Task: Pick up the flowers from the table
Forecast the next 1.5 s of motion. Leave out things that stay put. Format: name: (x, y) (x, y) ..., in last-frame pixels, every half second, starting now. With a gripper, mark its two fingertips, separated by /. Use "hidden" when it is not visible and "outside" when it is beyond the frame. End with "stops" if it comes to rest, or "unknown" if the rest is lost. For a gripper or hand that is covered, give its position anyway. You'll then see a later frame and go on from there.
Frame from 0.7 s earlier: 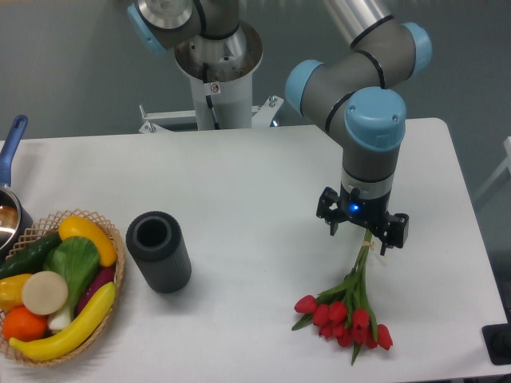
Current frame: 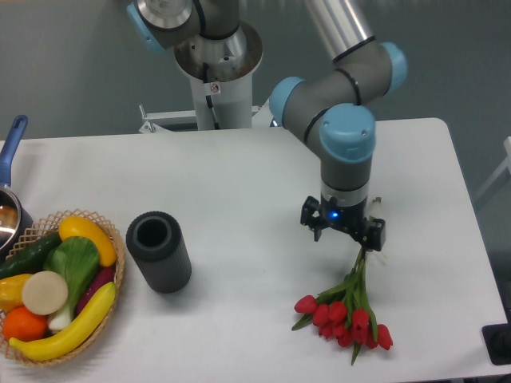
gripper: (364, 254)/(321, 239) (352, 261)/(312, 243) (380, 264)/(339, 248) (368, 270)/(336, 256)

